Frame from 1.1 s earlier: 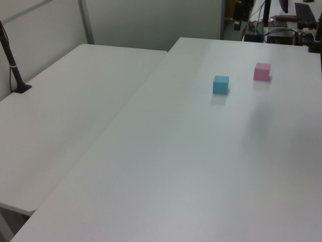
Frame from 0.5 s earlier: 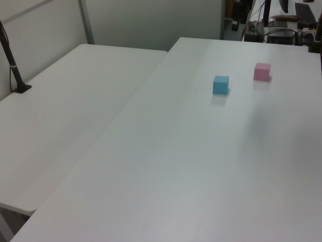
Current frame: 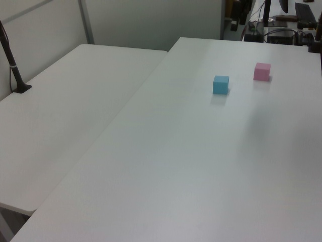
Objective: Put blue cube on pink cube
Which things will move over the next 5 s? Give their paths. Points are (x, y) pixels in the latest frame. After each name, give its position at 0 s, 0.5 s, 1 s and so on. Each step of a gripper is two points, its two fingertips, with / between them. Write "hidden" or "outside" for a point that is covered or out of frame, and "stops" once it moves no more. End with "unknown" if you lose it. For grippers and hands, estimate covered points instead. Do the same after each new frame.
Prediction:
blue cube: (221, 85) (221, 85) (221, 85) (221, 85) (221, 85) (221, 85) (221, 85) (220, 85) (219, 81) (231, 64) (253, 50)
gripper: (242, 25)/(234, 31) (248, 28)/(241, 34) (248, 26)/(243, 34) (250, 27)/(247, 34) (239, 45)/(236, 52) (227, 61)/(223, 69) (225, 73)/(221, 81) (226, 77)/(222, 85) (223, 80)/(220, 85) (234, 61)/(231, 65) (261, 42)/(258, 46)

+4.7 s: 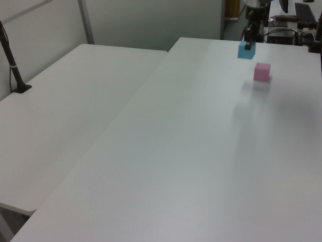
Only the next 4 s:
blue cube: (247, 50) (260, 50) (263, 55) (265, 59) stops
gripper: (251, 46)/(247, 50) (267, 44)/(264, 48) (267, 51)/(265, 55) (269, 54)/(267, 59) (272, 52)/(268, 59) (274, 45)/(269, 54) (277, 13)/(268, 17) (266, 7)/(256, 12) (248, 17)/(239, 24)

